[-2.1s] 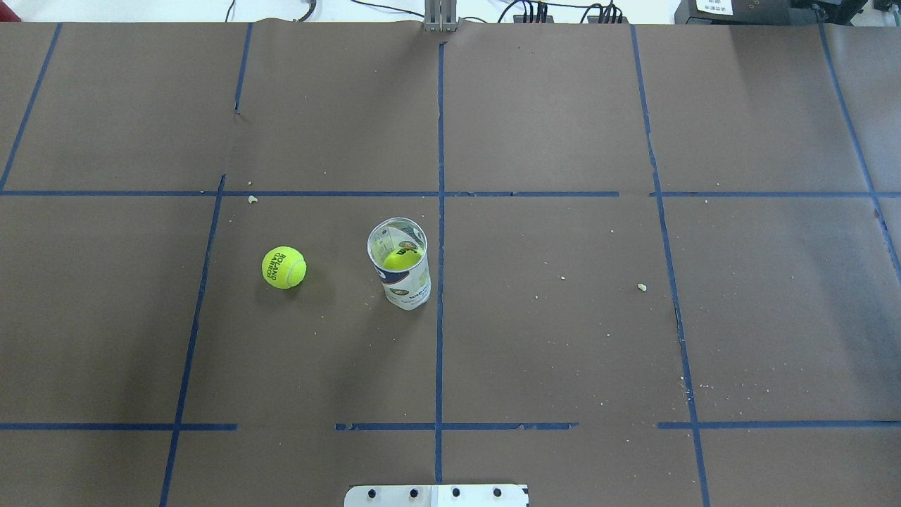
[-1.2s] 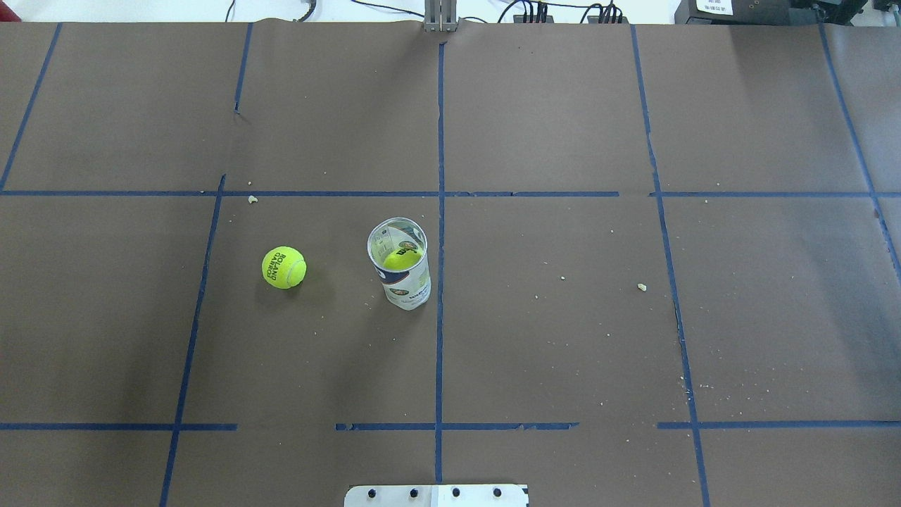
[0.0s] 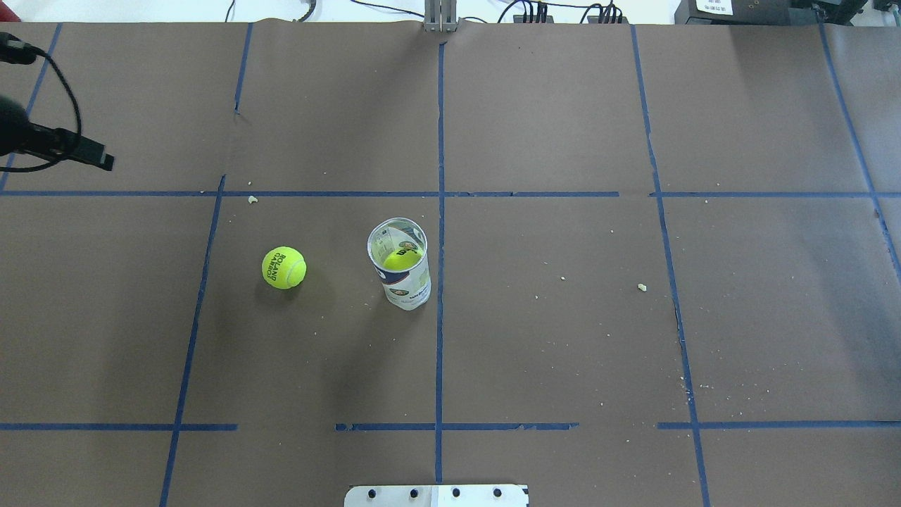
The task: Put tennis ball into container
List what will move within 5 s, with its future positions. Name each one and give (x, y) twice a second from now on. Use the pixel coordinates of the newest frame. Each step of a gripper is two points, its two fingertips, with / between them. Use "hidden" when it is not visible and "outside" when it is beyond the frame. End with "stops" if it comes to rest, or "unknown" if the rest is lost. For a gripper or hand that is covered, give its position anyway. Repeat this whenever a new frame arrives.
yellow tennis ball: (284, 268) (284, 268) (284, 268) (284, 268) (284, 268) (284, 268) (284, 268) (285, 264) (294, 235) (335, 228) (388, 228)
robot's left gripper: (53, 155)/(105, 165) (203, 209)/(256, 201) (250, 240)/(304, 235) (256, 256)/(309, 252) (254, 259)/(306, 256) (256, 261)/(308, 258) (260, 265)/(310, 262) (271, 263)/(307, 260) (282, 232)/(323, 219) (338, 215)/(378, 186) (374, 238)/(412, 208)

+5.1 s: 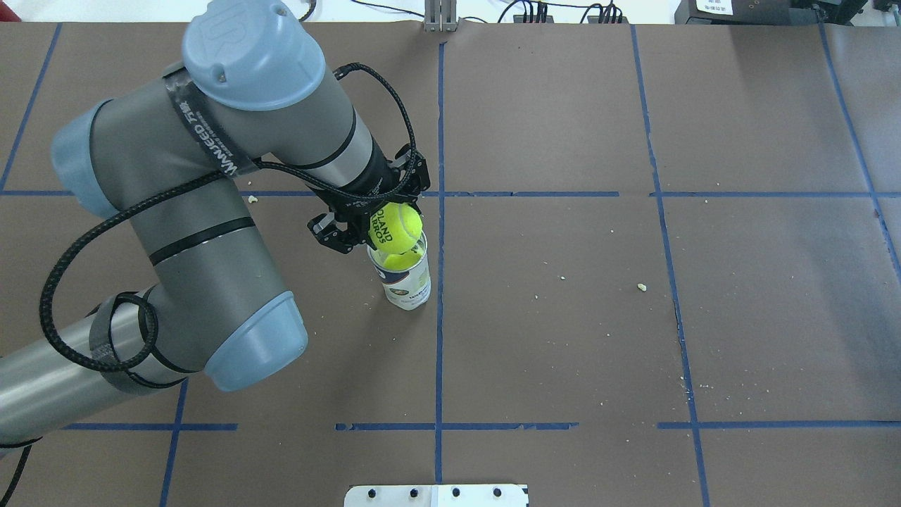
yellow tennis ball: (396, 228) (397, 235) (397, 242) stops
robot's left gripper: (376, 242)/(414, 213) (379, 254)/(417, 226) (376, 256)/(416, 226) (364, 259)/(419, 219) (306, 217)/(366, 183) (133, 162)/(201, 148) outside outside outside outside outside

